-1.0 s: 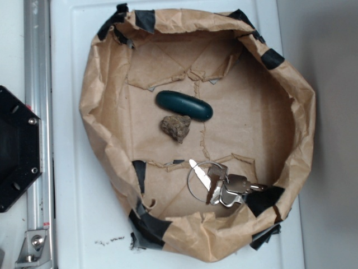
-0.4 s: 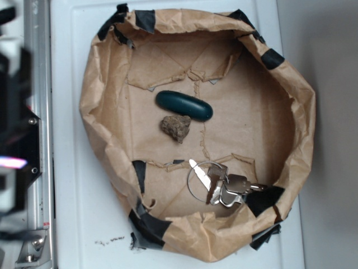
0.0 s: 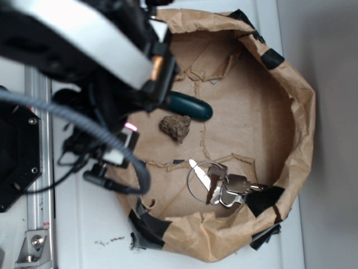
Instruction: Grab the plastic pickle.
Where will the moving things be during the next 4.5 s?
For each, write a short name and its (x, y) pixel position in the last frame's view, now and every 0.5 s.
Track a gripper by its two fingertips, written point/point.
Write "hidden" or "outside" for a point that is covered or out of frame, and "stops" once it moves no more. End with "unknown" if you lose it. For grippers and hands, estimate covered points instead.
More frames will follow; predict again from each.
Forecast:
dark green plastic pickle: (184, 105) hidden hidden hidden (182, 109) (187, 105) (199, 107) (199, 106) (196, 95) (197, 65)
brown rock: (176, 128) (176, 128) (175, 129) (173, 129) (168, 128) (172, 128) (192, 134) stops
black robot gripper: (126, 129)/(152, 82) (166, 125)/(189, 91) (175, 123)/(195, 94) (169, 123)/(191, 94) (162, 123)/(187, 94) (159, 121)/(182, 93) (176, 123)/(198, 94) (181, 115)/(194, 93) (177, 109)/(189, 83) (176, 90)/(185, 55)

